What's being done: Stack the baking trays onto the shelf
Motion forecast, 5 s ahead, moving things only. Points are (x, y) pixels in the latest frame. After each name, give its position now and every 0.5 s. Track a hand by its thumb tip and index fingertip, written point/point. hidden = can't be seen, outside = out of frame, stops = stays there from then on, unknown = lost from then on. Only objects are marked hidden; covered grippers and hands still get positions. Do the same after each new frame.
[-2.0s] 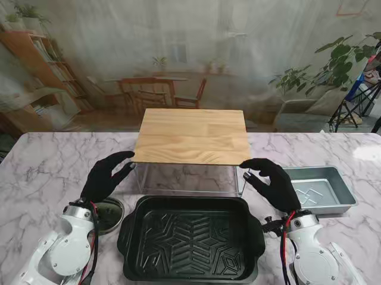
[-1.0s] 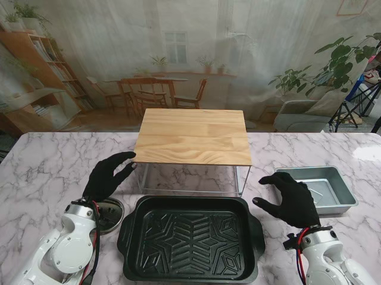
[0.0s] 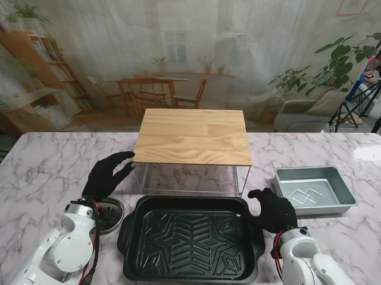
black roasting tray: (191, 239) (191, 239) (191, 239) (188, 241) (181, 240) (179, 239) stops
right black-gloved robot hand: (238, 216)/(249, 195) (236, 222)/(253, 202) (232, 227)/(248, 205) (234, 225)/(244, 203) (231, 225)/(239, 203) (229, 224)/(238, 202) (229, 223)/(239, 204) (231, 214)/(243, 199) (243, 198)/(253, 182) (266, 199)/(268, 172) (297, 208)/(288, 177)

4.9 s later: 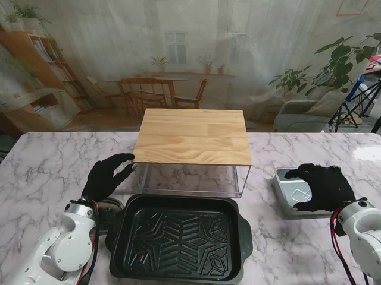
silver rectangular baking pan: (314, 191) (314, 191) (314, 191) (314, 191) (314, 188) (314, 186) (314, 186) (308, 187) (308, 188) (297, 213) (269, 226)
right black-gloved robot hand: (295, 206)/(285, 176) (305, 214)/(297, 181) (302, 218)/(297, 189) (308, 219)/(295, 199) (307, 216)/(295, 199) (305, 214)/(295, 197) (304, 214)/(294, 195) (307, 216)/(295, 195) (307, 222)/(293, 202) (299, 248)/(284, 227) (273, 256)/(259, 239)

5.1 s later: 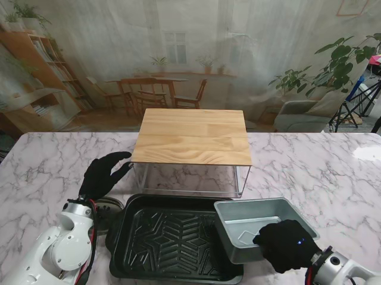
silver rectangular baking pan: (264, 229) (229, 230) (207, 232) (198, 235) (197, 235) (198, 232) (197, 230) (195, 230) stops
right black-gloved robot hand: (268, 257)/(254, 241) (235, 256)/(222, 240) (216, 255)/(202, 239) (206, 256)/(192, 239) (201, 254)/(188, 238) (198, 252)/(186, 239) (194, 255)/(184, 243) (188, 265)/(183, 251) (183, 249)/(181, 237) (199, 233)/(195, 216) (235, 211)/(236, 194)

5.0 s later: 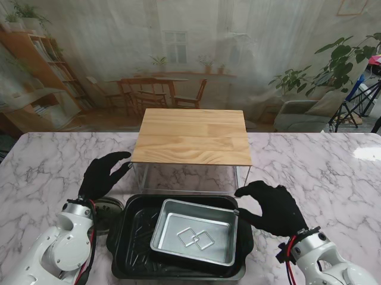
kidney-shaped steel tray: (93, 216) (93, 216) (93, 216) (93, 216) (93, 216) (93, 216) (93, 216) (93, 216) (93, 216) (93, 216) (85, 221)
left black-gloved robot hand: (131, 164)/(130, 154) (132, 165)/(131, 156) (126, 170)/(124, 159) (111, 188)/(105, 166) (90, 202)/(87, 181) (87, 205)/(84, 190) (85, 206)/(82, 192) (82, 208)/(80, 194) (80, 209)/(78, 196) (78, 208)/(77, 195) (77, 206)/(78, 195)
right black-gloved robot hand: (235, 211)/(236, 194) (256, 194)/(258, 180) (258, 192)/(260, 179) (257, 192)/(260, 178) (256, 192)/(258, 178) (255, 191)/(257, 178) (255, 191)/(257, 178) stops

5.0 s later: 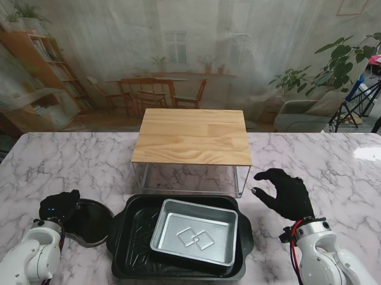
kidney-shaped steel tray: (85, 221) (82, 221) (82, 221) (80, 219) (75, 219) (64, 220) (67, 211) (67, 211) (71, 205) (105, 203) (117, 210)
left black-gloved robot hand: (77, 206)/(78, 195) (76, 202)/(77, 194) (72, 202)/(72, 194) (67, 202)/(66, 194) (60, 200)/(60, 193) (51, 198)/(52, 191) (52, 189)/(53, 183) (52, 187)/(54, 180) (57, 180)/(58, 174) (90, 177)/(92, 170) (104, 183)/(105, 176)

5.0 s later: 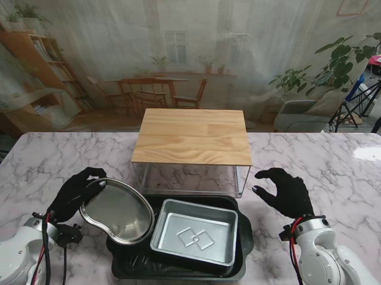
kidney-shaped steel tray: (117, 210) (143, 206) (166, 205) (174, 208) (170, 212) (161, 208) (162, 210) (164, 214) (170, 218) (180, 220) (184, 224)
left black-gloved robot hand: (104, 183)/(105, 176) (130, 178)/(131, 171) (151, 177)/(153, 170) (160, 181)/(161, 174) (158, 184)/(160, 178) (149, 181)/(152, 174) (150, 182)/(153, 175) (153, 186)/(157, 180) (159, 189)/(164, 183) (168, 192)/(175, 185) (169, 193)/(174, 183)

